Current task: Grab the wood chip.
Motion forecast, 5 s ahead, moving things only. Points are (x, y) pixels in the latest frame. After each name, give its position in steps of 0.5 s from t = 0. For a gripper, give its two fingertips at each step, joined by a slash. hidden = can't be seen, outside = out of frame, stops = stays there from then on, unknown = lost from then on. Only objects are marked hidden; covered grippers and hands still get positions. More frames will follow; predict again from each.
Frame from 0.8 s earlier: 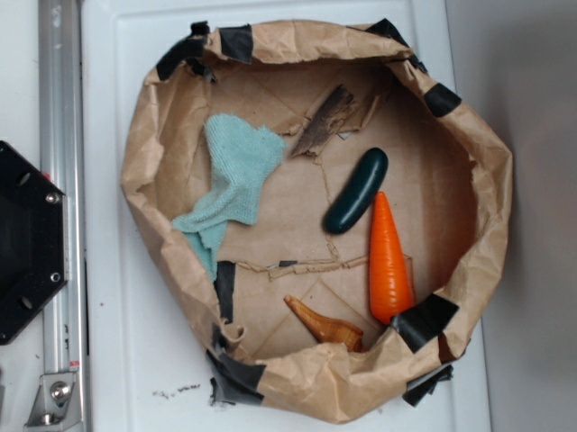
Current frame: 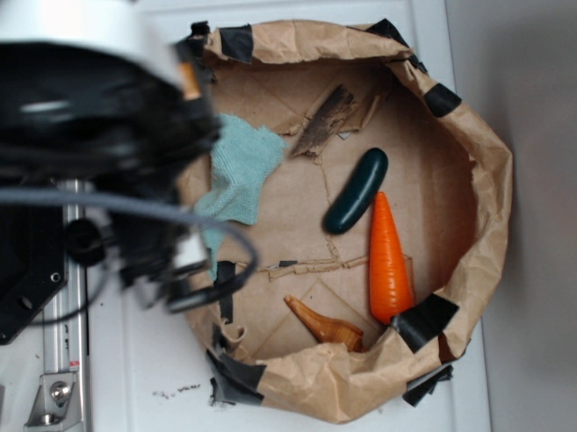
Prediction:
black robot gripper: (187, 274)/(196, 202) (290, 211)/(292, 143) (343, 170)/(341, 106) (296, 162)/(300, 100) (249, 162)/(260, 102) (227, 169)/(239, 108) (215, 171)/(228, 109) (248, 164)/(260, 100) (306, 170)/(316, 104) (354, 183)/(356, 116) (383, 169)/(376, 103)

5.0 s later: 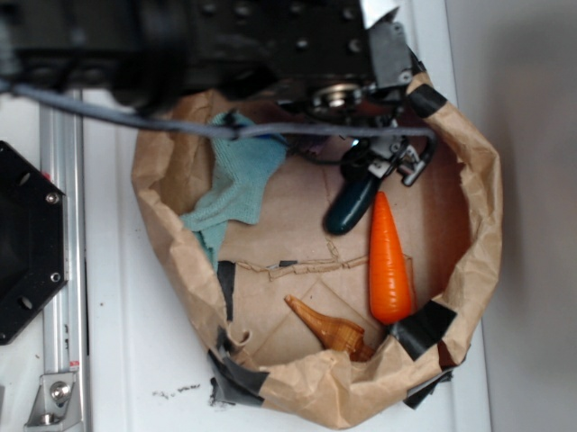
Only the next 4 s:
dark green toy cucumber: (357, 191) (352, 195) (348, 197) (349, 198) (345, 210) (343, 216) stops
black robot gripper: (383, 169)/(376, 103) (368, 148)/(363, 85) (344, 138)/(344, 76) (349, 148)/(348, 86) (369, 167)/(356, 104) (378, 176)/(360, 118) (378, 175)/(360, 121) (367, 177)/(355, 122) (352, 182)/(351, 128)

